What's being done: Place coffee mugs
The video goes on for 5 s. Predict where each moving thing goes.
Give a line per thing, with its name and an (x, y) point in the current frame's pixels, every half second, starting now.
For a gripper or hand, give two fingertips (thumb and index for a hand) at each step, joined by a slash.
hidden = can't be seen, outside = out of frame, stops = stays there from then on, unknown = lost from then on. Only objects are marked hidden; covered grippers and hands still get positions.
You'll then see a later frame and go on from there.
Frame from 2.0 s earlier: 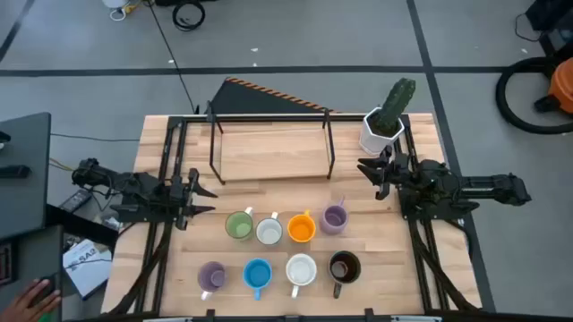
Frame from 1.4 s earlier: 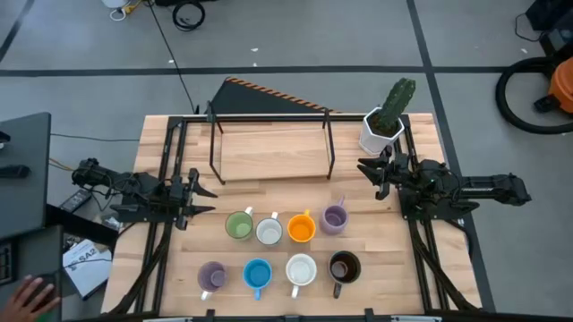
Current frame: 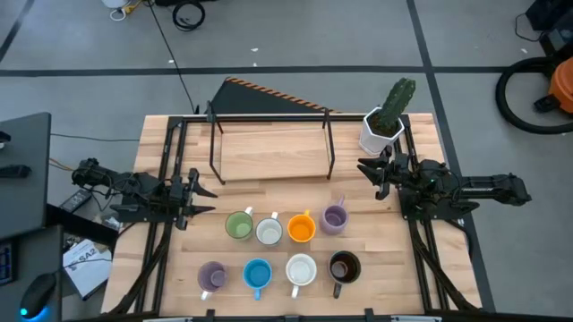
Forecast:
robot's left gripper: (218, 197)/(216, 208) (218, 197)/(216, 208) (218, 196)/(215, 206) (213, 186)/(211, 197) (221, 185)/(219, 194) (233, 203)/(233, 213) (239, 227)/(240, 236) (236, 236)/(233, 247) (234, 232)/(227, 241) (233, 230)/(227, 238) (232, 231)/(229, 236)
robot's right gripper: (357, 166)/(358, 160) (357, 166)/(358, 160) (357, 166)/(358, 160) (360, 162)/(361, 157) (359, 164)/(359, 157) (340, 172)/(340, 165) (340, 177)/(339, 170) stops

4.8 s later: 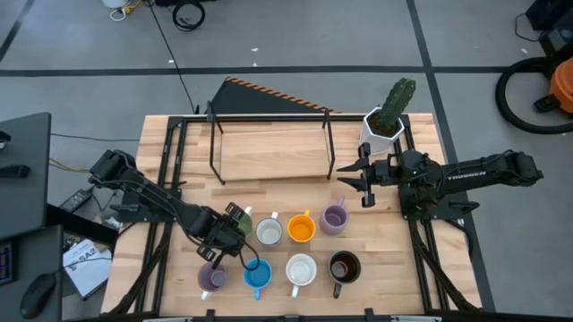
green mug: (239, 224) (236, 219) (238, 188) (237, 162) (236, 140) (240, 135) (245, 134) (245, 131) (243, 127) (242, 133) (243, 138)
hand on the left: outside outside outside outside outside outside (180, 320)/(188, 312) (187, 314)/(186, 307) (196, 308)/(182, 302) (194, 311)/(179, 307) (191, 316)/(176, 311)
robot's left gripper: (233, 230)/(228, 237) (233, 237)/(233, 237) (234, 202)/(233, 202) (237, 173)/(236, 174) (237, 151)/(236, 152) (237, 147)/(237, 148) (242, 144)/(242, 144) (246, 139)/(246, 139) (239, 139)/(239, 140) (240, 141)/(239, 143) (240, 142)/(238, 146)

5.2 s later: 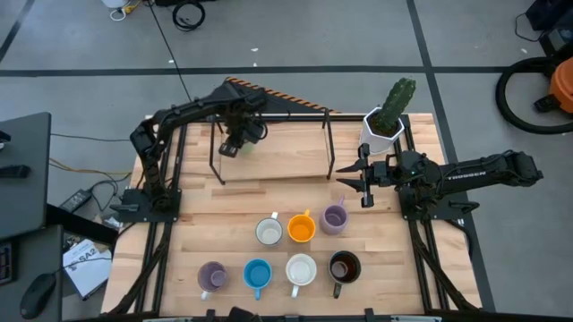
robot's left gripper: (241, 144)/(239, 148) (238, 145)/(238, 149) (247, 135)/(250, 139) (246, 133)/(255, 139) (249, 136)/(254, 139) (248, 138)/(250, 140) (246, 138)/(247, 139) (245, 137)/(246, 138) (243, 137)/(244, 138) (240, 136)/(242, 137) (239, 131)/(243, 135)

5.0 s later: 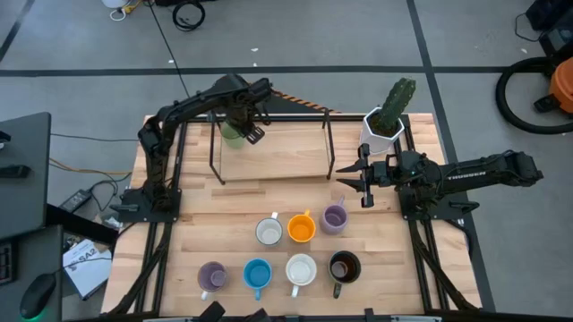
white patterned mug: (269, 231) (269, 231) (269, 231) (269, 231) (269, 231) (268, 229) (265, 211) (265, 176) (266, 144) (264, 131) (260, 127)
robot's left gripper: (239, 131)/(243, 135) (262, 164)/(264, 170) (270, 205)/(272, 213) (270, 237)/(269, 245) (265, 241)/(263, 249) (261, 240)/(260, 245) (255, 226)/(254, 226) (260, 191)/(259, 191) (263, 149)/(262, 151) (264, 139)/(263, 140) (257, 133)/(256, 135)

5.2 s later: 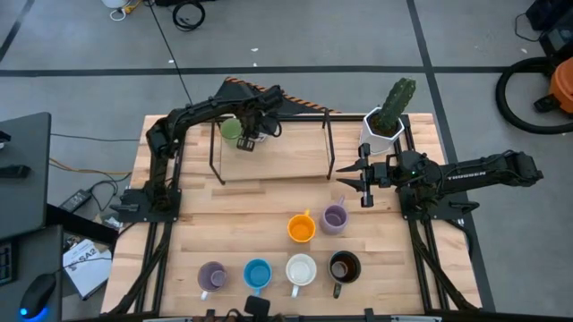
orange mug: (302, 227) (302, 227) (302, 227) (302, 227) (302, 227) (302, 227) (302, 227) (301, 224) (300, 219) (296, 197) (290, 165)
robot's left gripper: (254, 134)/(254, 135) (253, 135)/(253, 136) (253, 134)/(253, 136) (254, 133)/(253, 138) (258, 132)/(257, 138) (282, 189)/(280, 195) (289, 229)/(284, 234) (293, 235)/(288, 238) (294, 232)/(293, 232) (283, 205)/(283, 205) (282, 177)/(281, 178)

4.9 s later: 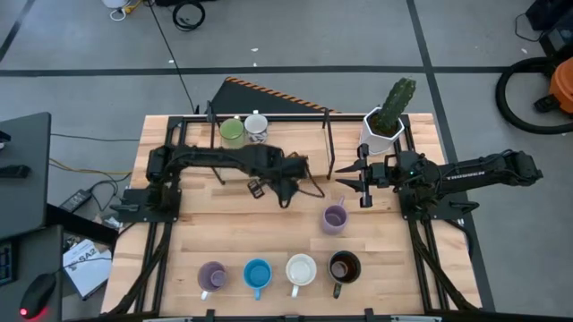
orange mug: (291, 170) (286, 144) (287, 133) (284, 128) stops
robot's left gripper: (282, 180)/(282, 181) (277, 154)/(277, 154) (282, 141)/(282, 141) (279, 136)/(278, 137) (278, 137)/(277, 138) (280, 134)/(276, 139) (287, 133)/(284, 140) (305, 122)/(305, 130) (299, 123)/(298, 130) (297, 123)/(296, 130) (316, 164)/(314, 171)

